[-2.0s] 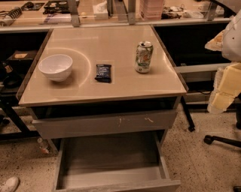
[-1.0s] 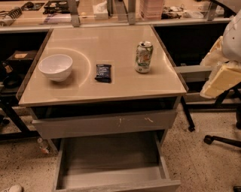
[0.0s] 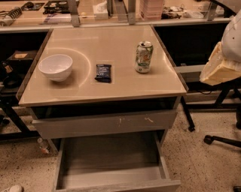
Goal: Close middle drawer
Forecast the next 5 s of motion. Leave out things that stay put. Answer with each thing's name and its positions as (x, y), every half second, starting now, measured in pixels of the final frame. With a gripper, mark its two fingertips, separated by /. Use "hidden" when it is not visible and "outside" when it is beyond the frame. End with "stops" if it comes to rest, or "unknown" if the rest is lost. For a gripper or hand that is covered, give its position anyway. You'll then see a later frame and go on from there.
robot gripper with yellow fingers: (201, 76)/(202, 80) (198, 106)/(199, 110) (195, 135)/(195, 139) (191, 159)/(191, 163) (187, 166)/(188, 169) (181, 173)/(181, 177) (172, 182)/(172, 185) (169, 185)/(170, 188) outside outside outside

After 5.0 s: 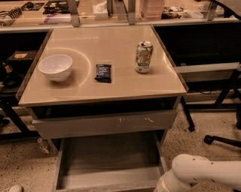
gray wooden drawer: (112, 165) (112, 165) (112, 165) (112, 165) (112, 164) (110, 158) (110, 156) stops
robot gripper with yellow fingers: outside (149, 190)/(150, 190) (149, 190)/(150, 190) (149, 190)/(150, 190) outside outside outside (148, 190)/(149, 190) (148, 190)/(149, 190) (144, 181)/(145, 184) (140, 173)/(141, 175)

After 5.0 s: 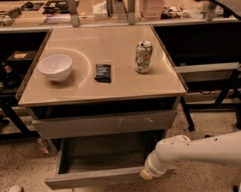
gray wooden drawer: (110, 156) (110, 154) (110, 154) (109, 150) (108, 146) stops
robot gripper with yellow fingers: (140, 173)/(141, 175) (140, 172)/(141, 175) (138, 177)/(140, 180) (136, 186)/(139, 188) (135, 188)/(138, 190) (136, 184)/(139, 187) (139, 176)/(141, 179) (138, 169)/(140, 172) (137, 162)/(139, 165) (137, 161)/(138, 163) (137, 160)/(138, 163)

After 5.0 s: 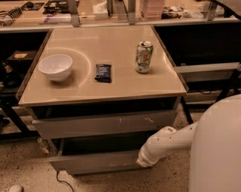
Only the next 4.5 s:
gray wooden drawer: (108, 145) (108, 145) (107, 142) (107, 138) stops
robot gripper with yellow fingers: (137, 160)/(138, 163) (136, 164)/(138, 167) (133, 172)/(136, 175) (131, 176)/(134, 179) (133, 171)/(136, 174) (136, 163)/(138, 165) (137, 156)/(138, 159) (136, 153)/(137, 155) (135, 156)/(137, 158) (134, 159)/(137, 161)

